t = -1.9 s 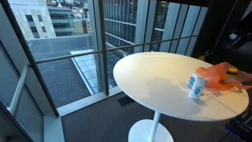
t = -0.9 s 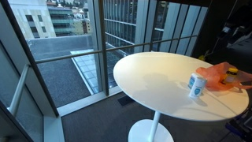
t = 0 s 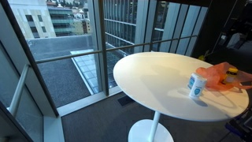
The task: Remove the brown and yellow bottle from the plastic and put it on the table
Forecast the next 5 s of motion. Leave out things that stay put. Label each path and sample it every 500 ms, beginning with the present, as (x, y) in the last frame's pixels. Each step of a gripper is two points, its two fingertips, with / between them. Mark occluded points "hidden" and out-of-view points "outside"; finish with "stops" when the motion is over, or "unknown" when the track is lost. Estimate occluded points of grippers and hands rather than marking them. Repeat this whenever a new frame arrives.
black robot gripper: (220, 45)/(237, 48) (224, 48)/(241, 51) (225, 49)/(242, 52) (227, 52)/(244, 54) (226, 58)/(244, 61) (226, 65)/(244, 67) (227, 69)/(245, 72) (226, 71)/(243, 73) (225, 71)/(242, 73) stops

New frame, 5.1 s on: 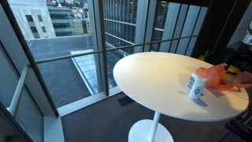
brown and yellow bottle: (230, 77) (230, 75) (231, 73) (232, 68) (230, 60) (221, 57) (212, 61) (208, 67) (207, 73) (207, 77) (206, 80)
black robot gripper: (226, 69)/(241, 71) (228, 69)/(239, 71) (231, 68)/(237, 69) (232, 62)/(239, 64) (231, 54)/(237, 55) (223, 51)/(229, 52) (212, 55)/(219, 57) (208, 62)/(215, 63) (208, 68)/(214, 69) (207, 72)/(213, 73) (206, 74)/(213, 75)

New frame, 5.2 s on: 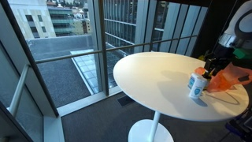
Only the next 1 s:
black robot gripper: (206, 75)/(213, 76) (207, 74)/(220, 73) (219, 70)/(232, 69)

